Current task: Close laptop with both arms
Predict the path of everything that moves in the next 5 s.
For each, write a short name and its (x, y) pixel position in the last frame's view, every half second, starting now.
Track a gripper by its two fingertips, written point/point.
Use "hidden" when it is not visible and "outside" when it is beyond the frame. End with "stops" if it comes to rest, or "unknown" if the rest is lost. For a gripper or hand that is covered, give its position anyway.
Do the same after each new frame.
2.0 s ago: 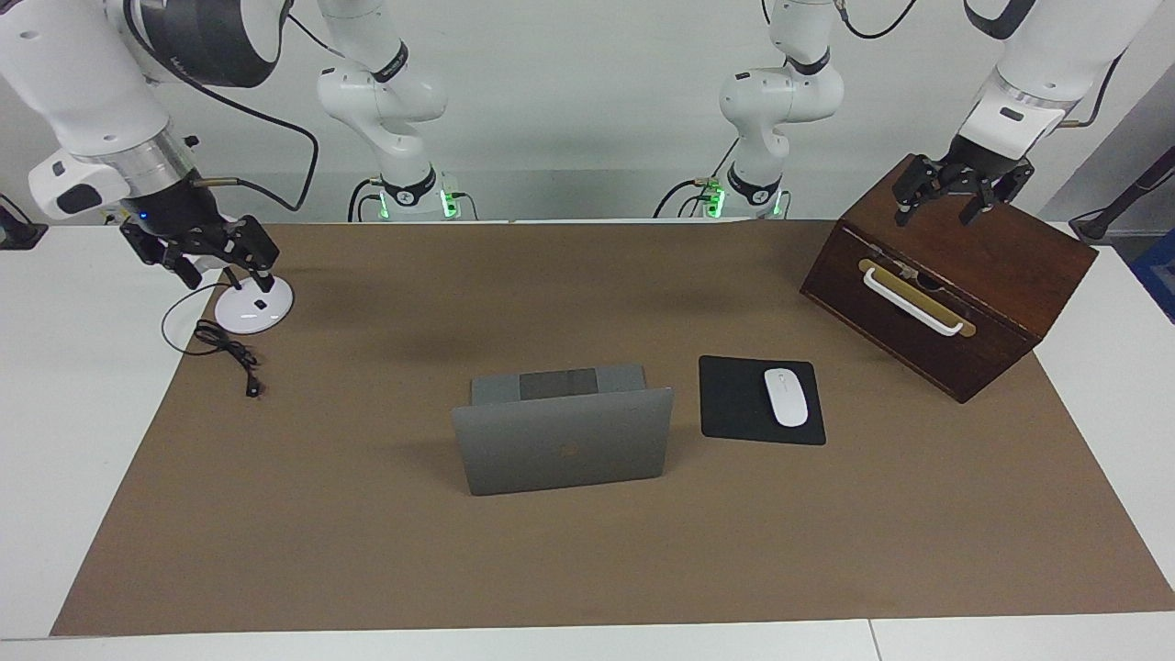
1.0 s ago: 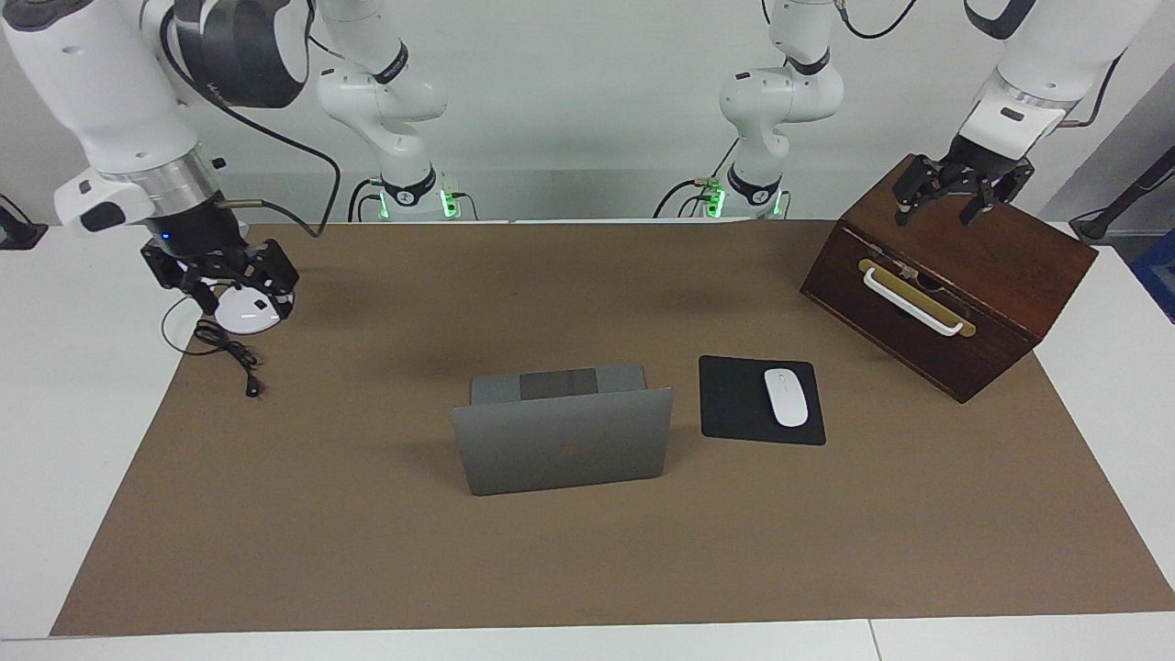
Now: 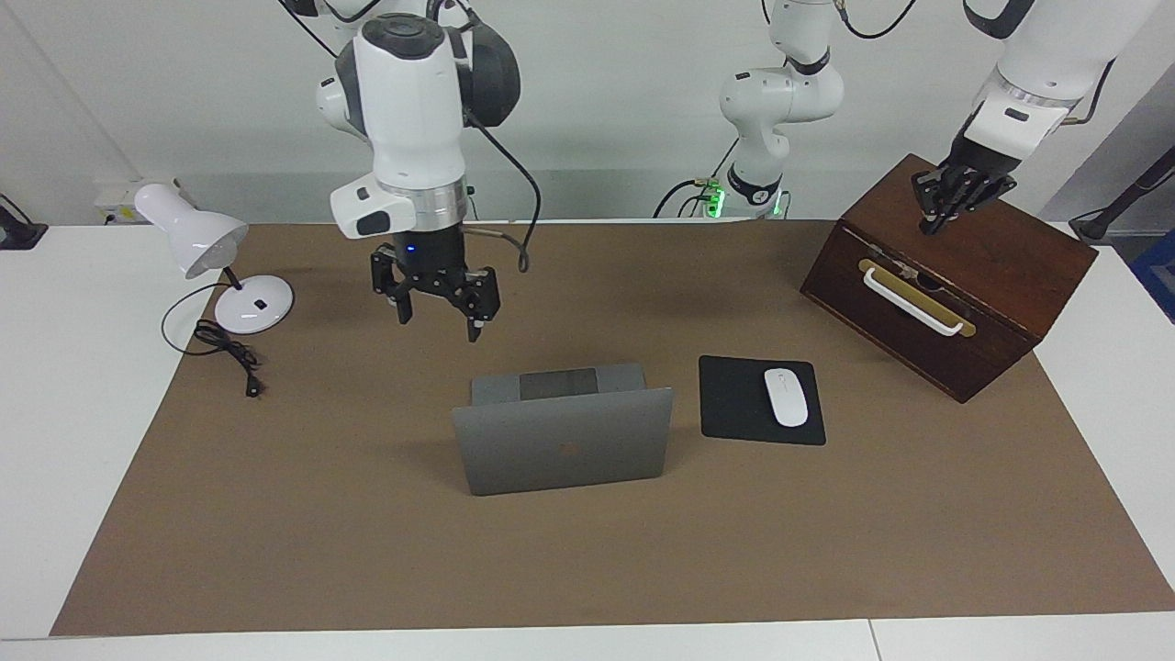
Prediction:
robot's left gripper: (926, 228)/(935, 228) (911, 252)/(911, 252) (822, 278)/(823, 278) (761, 296)/(762, 296) (699, 304)/(700, 304) (649, 327)/(650, 327) (637, 335)/(637, 335) (631, 349)/(631, 349) (628, 357)/(628, 358) (629, 369)/(629, 370) (627, 372)/(628, 373)
robot's right gripper: (408, 322)/(471, 338) (461, 324)/(524, 345) (424, 355)/(496, 365) (440, 391)/(512, 401) (487, 417)/(532, 426) (527, 416)/(528, 416) (522, 419)/(523, 419) (534, 439)/(535, 439) (548, 442)/(548, 442) stops

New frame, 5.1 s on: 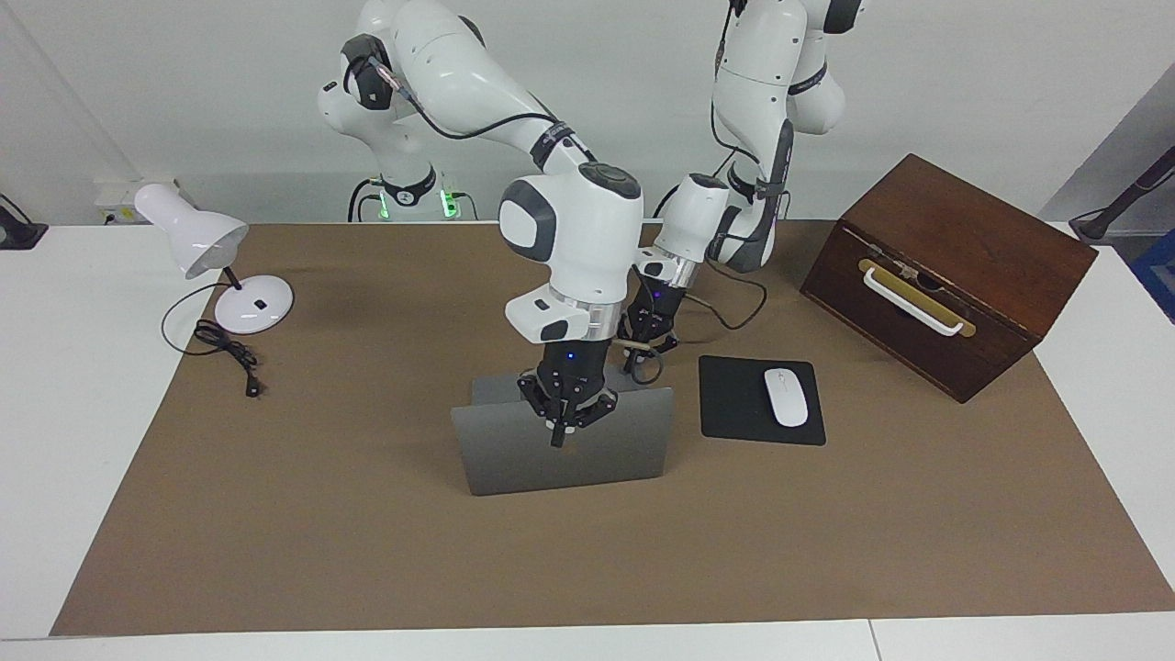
robot's right gripper: (556, 444)/(557, 444) (560, 451)/(560, 451) (575, 442)/(576, 442) (583, 430)/(583, 430) (585, 424)/(585, 424) (580, 424)/(580, 424) (575, 424)/(575, 424) (575, 421)/(576, 421) (575, 419)/(575, 419) (574, 416)/(574, 416) (565, 415)/(565, 415)

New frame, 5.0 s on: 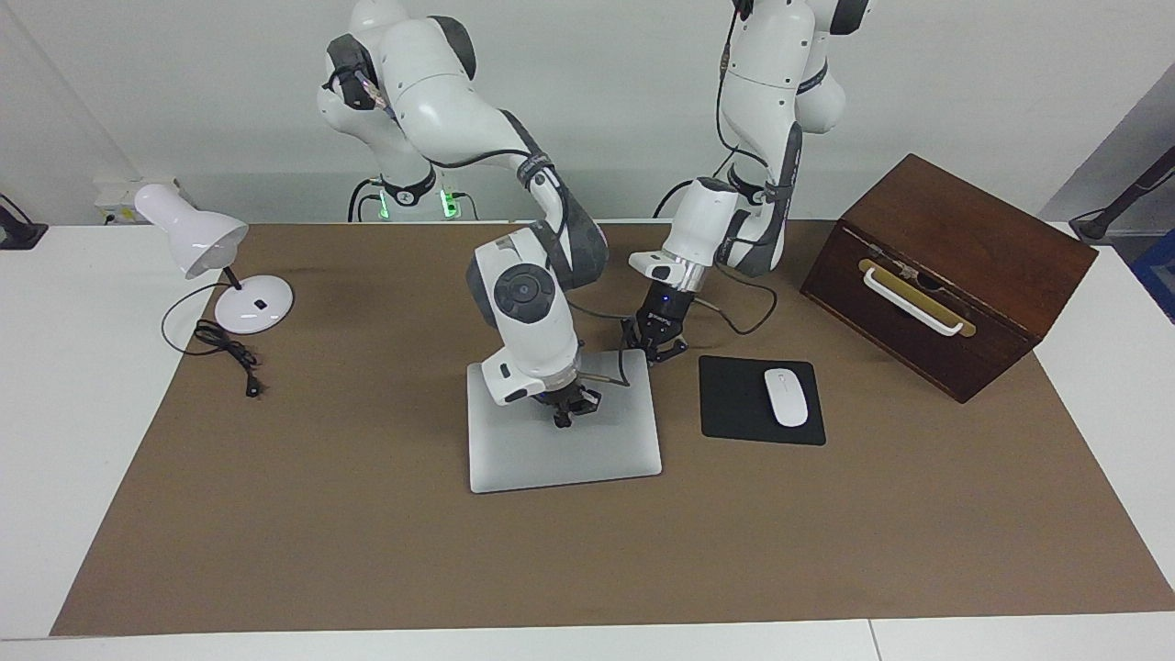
robot's left gripper: (637, 377)/(637, 377) (637, 377)/(637, 378) (638, 377)/(638, 377) (646, 369)/(647, 369) (665, 342)/(665, 342) (699, 311)/(699, 311) (753, 298)/(754, 298) (840, 283)/(841, 283) (898, 263)/(899, 263) (939, 249)/(939, 249) (937, 261)/(969, 258)
robot's right gripper: (566, 415)/(566, 415) (550, 405)/(551, 406) (500, 399)/(500, 400) (386, 367)/(386, 367) (268, 308)/(287, 308) (193, 258)/(271, 258) (171, 221)/(251, 223) (173, 224)/(252, 224) (188, 238)/(261, 237) stops

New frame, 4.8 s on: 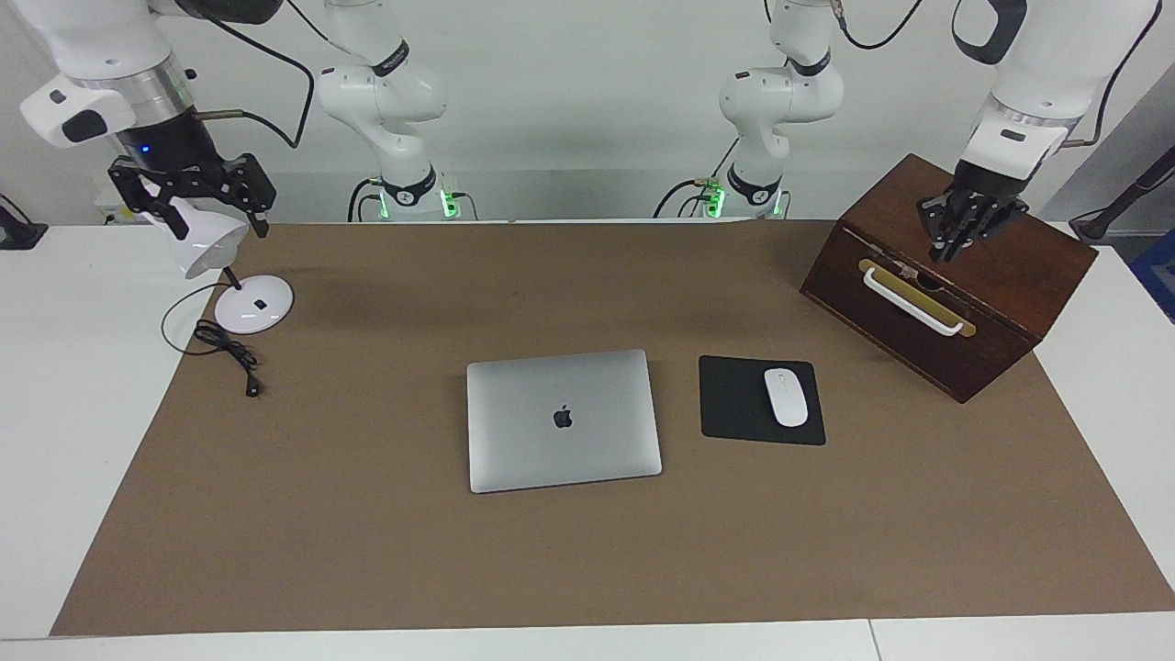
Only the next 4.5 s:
robot's left gripper: (939, 257)/(948, 256) (930, 254)/(990, 249) (916, 253)/(980, 249) (912, 259)/(975, 256) (908, 258)/(972, 255) (903, 257)/(967, 254) stops
robot's right gripper: (187, 235)/(261, 234) (186, 235)/(261, 234) (187, 234)/(260, 235) (189, 232)/(261, 236) (186, 229)/(258, 233) (188, 228)/(260, 231) (209, 226)/(282, 227) stops

